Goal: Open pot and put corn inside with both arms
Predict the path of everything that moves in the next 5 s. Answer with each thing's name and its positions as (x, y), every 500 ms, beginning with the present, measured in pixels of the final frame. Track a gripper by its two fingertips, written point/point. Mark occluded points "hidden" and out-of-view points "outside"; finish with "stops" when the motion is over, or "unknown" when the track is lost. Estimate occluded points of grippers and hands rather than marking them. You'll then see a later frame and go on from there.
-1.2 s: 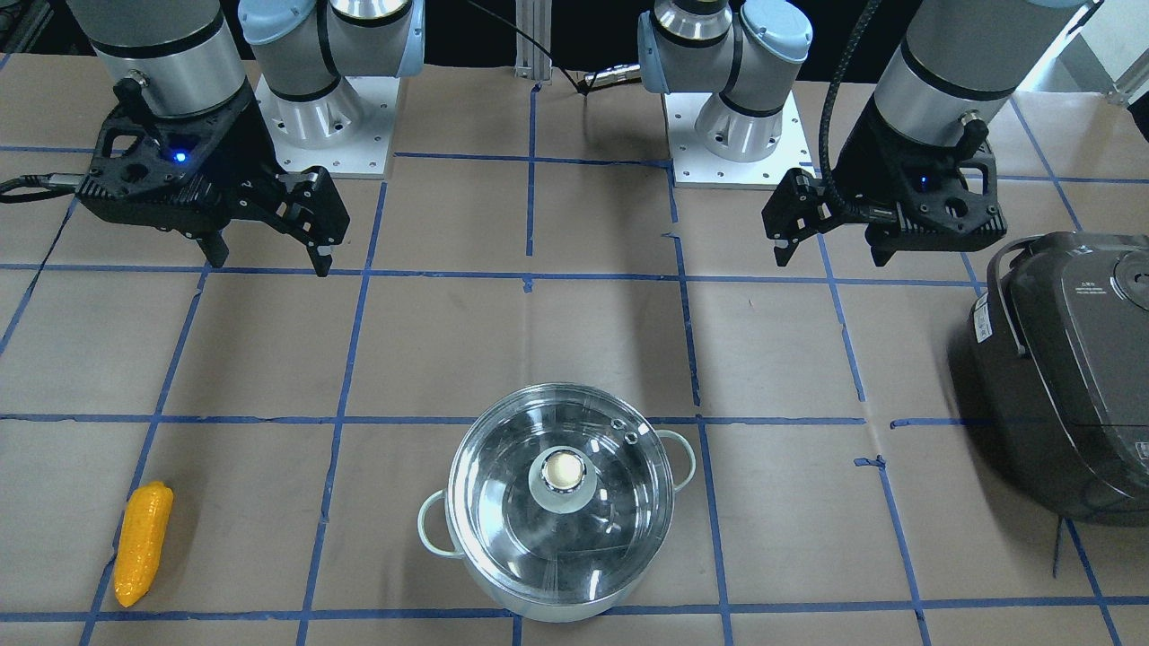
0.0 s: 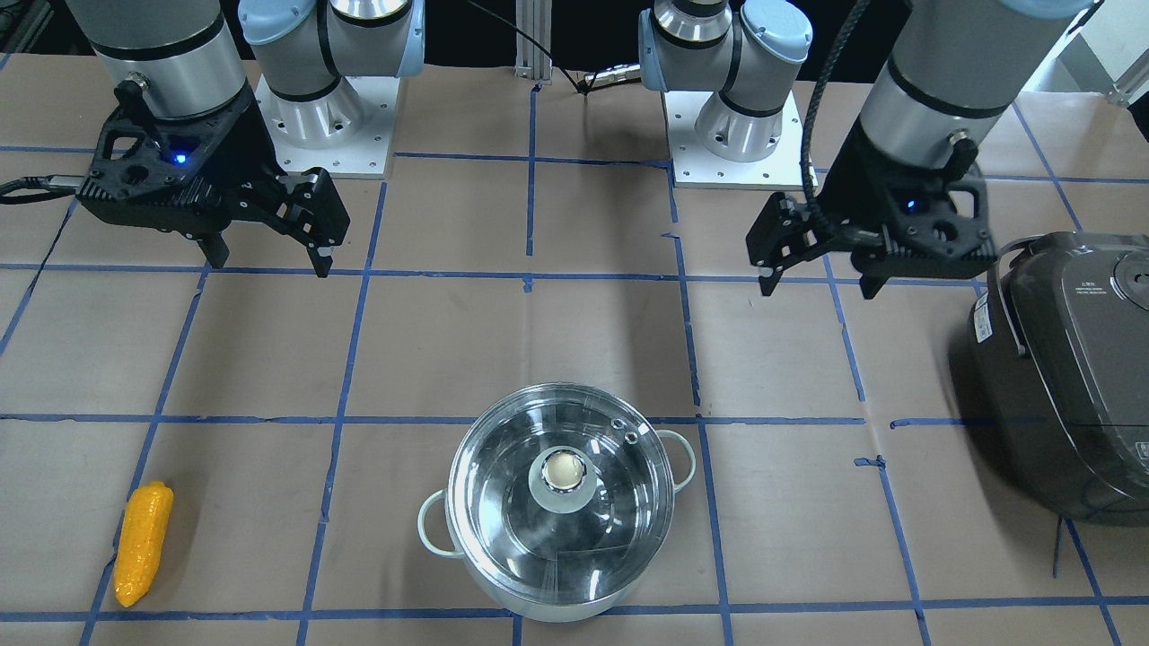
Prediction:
glass pot lid: (560, 490) (560, 490) (560, 490) (560, 490) (566, 484) (571, 479) (596, 476) (717, 487) (837, 498) (831, 515) (819, 528)
robot's left gripper: (855, 294)/(764, 291) (753, 390)/(659, 378) (659, 467)/(570, 454) (612, 487)/(527, 475) (606, 485)/(526, 473) (588, 483)/(543, 476) (622, 446)/(573, 439) (803, 450)/(752, 447) (883, 487)/(839, 488) (877, 515)/(837, 517) (854, 519)/(817, 521)
robot's right gripper: (324, 271)/(230, 263) (324, 271)/(230, 264) (323, 271)/(229, 264) (323, 271)/(229, 264) (322, 272)/(227, 264) (321, 272)/(226, 265) (299, 264)/(202, 254) (157, 334)/(58, 317) (123, 415)/(41, 410) (152, 472)/(82, 471) (162, 520)/(97, 520)

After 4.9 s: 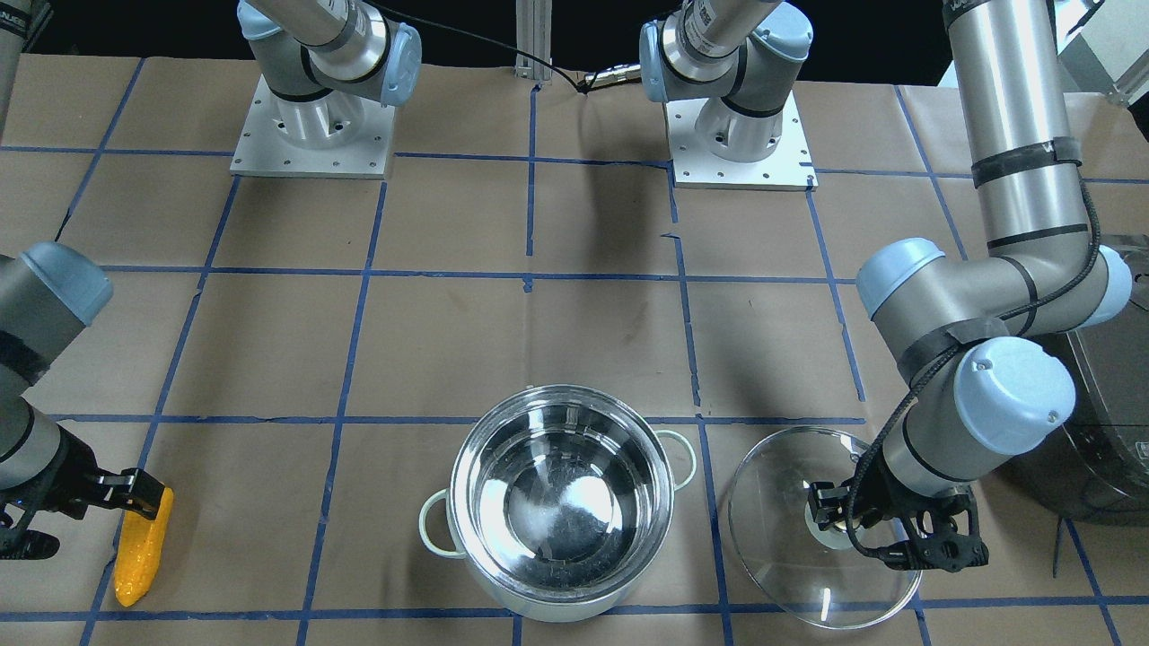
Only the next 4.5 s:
yellow corn cob: (142, 542) (134, 549) (135, 555) (303, 534) (428, 517) (485, 510) (542, 502) (563, 498) stops
robot's left gripper: (860, 520)/(822, 522) (858, 516)/(802, 519) (896, 474)/(819, 477) (921, 324)/(832, 324) (912, 276)/(821, 274) (865, 260)/(773, 252) (853, 256)/(761, 248) stops
robot's right gripper: (156, 512)/(88, 512) (174, 525)/(117, 526) (162, 525)/(129, 527) (252, 505)/(212, 510) (517, 459)/(478, 465) (579, 466)/(545, 472) (581, 468)/(539, 476) (565, 456)/(484, 469) (427, 335)/(328, 342) (342, 258)/(246, 257)

